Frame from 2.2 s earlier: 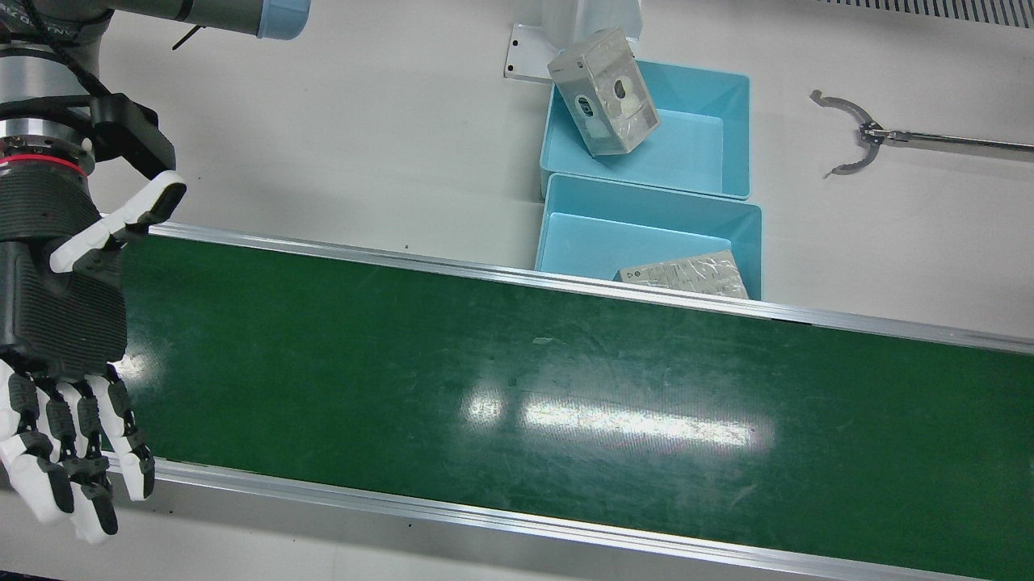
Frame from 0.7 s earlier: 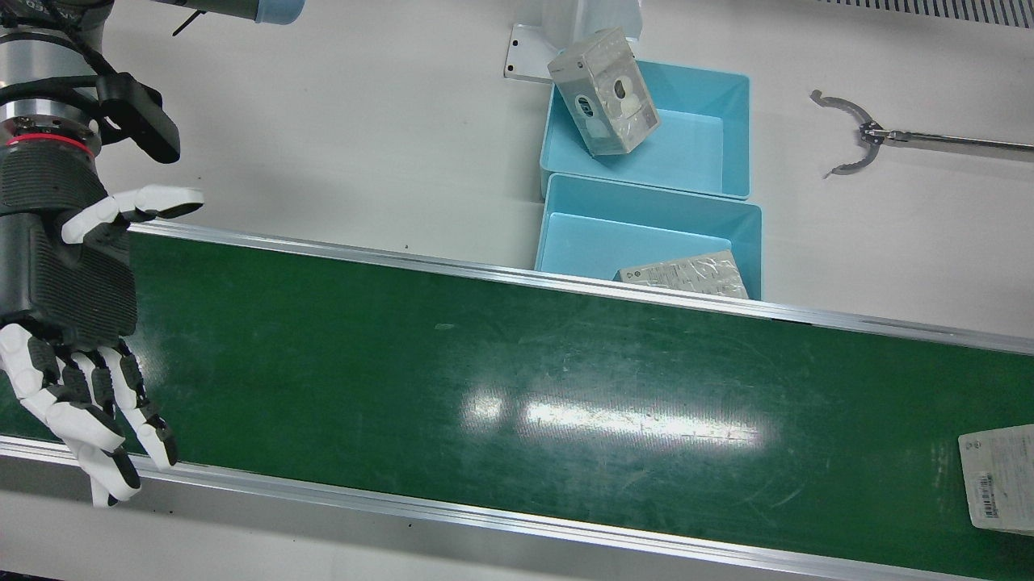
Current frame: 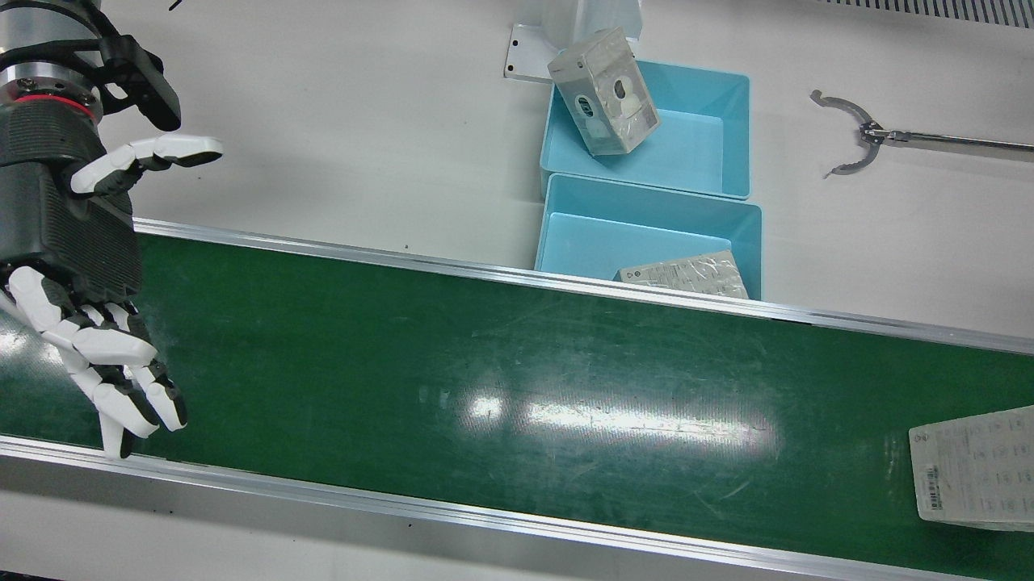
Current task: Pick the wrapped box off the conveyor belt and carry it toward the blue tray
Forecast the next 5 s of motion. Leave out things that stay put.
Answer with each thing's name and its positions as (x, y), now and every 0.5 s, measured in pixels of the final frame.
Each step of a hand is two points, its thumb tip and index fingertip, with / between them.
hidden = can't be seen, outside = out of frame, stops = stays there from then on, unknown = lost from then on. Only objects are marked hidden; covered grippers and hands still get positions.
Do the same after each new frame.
plastic-wrapped white box: (1010, 468) (979, 462) (947, 456) (915, 450) (875, 444) (834, 438) (792, 432) (751, 427) (711, 421) (671, 416) (629, 409)
five-fingered robot hand: (218, 150)/(178, 424) (146, 151)/(109, 423) (95, 152)/(59, 424) (80, 152)/(40, 426) (127, 165)/(58, 439) (196, 183)/(89, 456) (258, 200)/(118, 471) (271, 216)/(136, 468) (287, 224)/(162, 465) (314, 213)/(210, 461) (333, 230)/(235, 472)

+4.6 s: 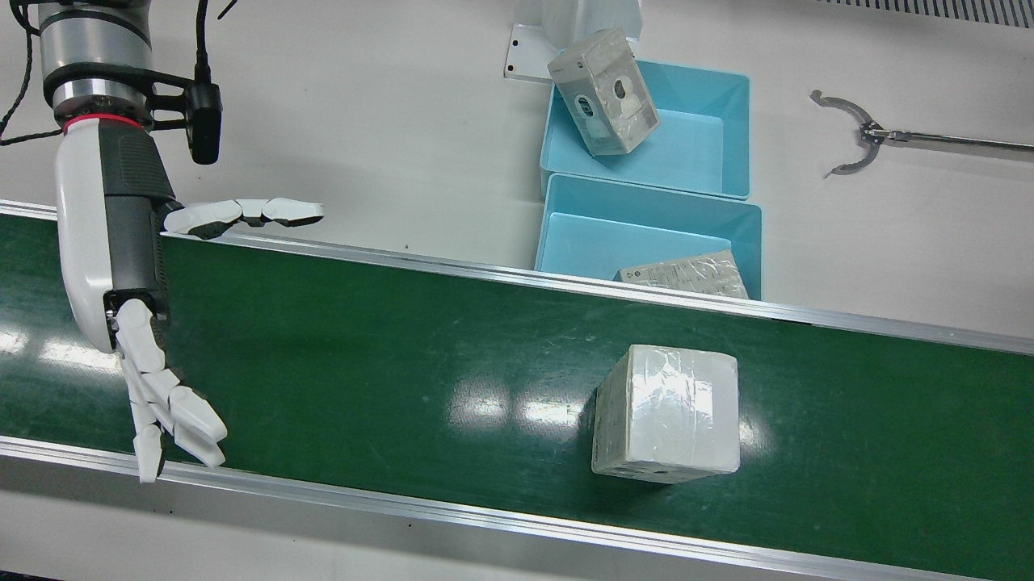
plastic-wrapped white box: (666, 415) (623, 408) (580, 401) (536, 395) (492, 390) (449, 385) (408, 379) (368, 373) (355, 354) (389, 296) (488, 186)
five-fingered robot hand: (318, 211)/(217, 460) (335, 233)/(239, 473) (353, 254)/(261, 487) (367, 270)/(280, 495) (376, 276)/(295, 494) (383, 279)/(305, 491) (389, 282)/(314, 487) (394, 285)/(320, 484) (388, 286)/(313, 478) (391, 232)/(352, 444) (460, 126)/(470, 350)

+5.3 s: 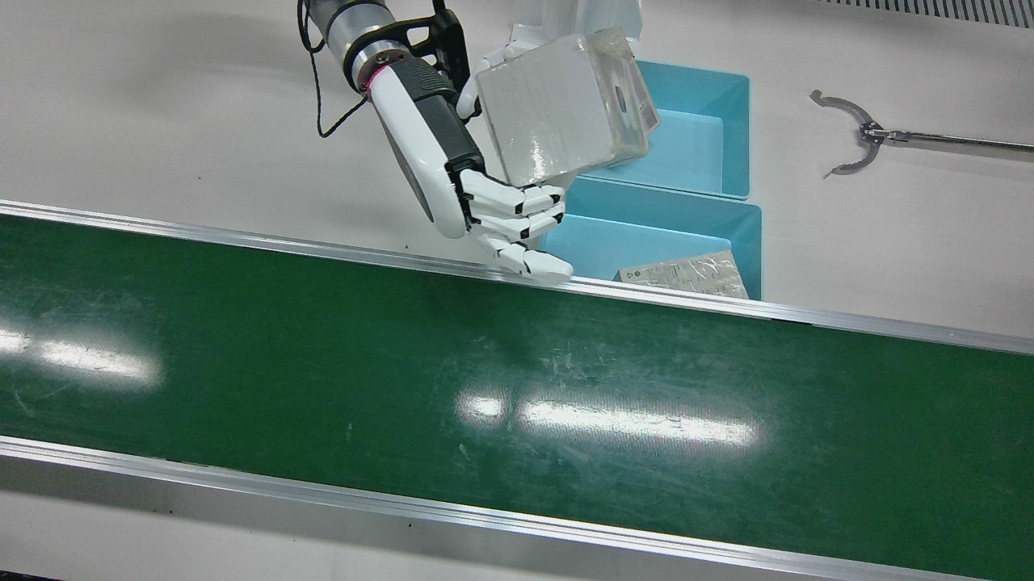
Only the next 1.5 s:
plastic-wrapped white box: (562, 110) (585, 115) (608, 121) (627, 126)
five-fingered robot hand: (519, 52)/(559, 279) (543, 54)/(569, 274) (567, 57)/(578, 269) (588, 60)/(586, 265)

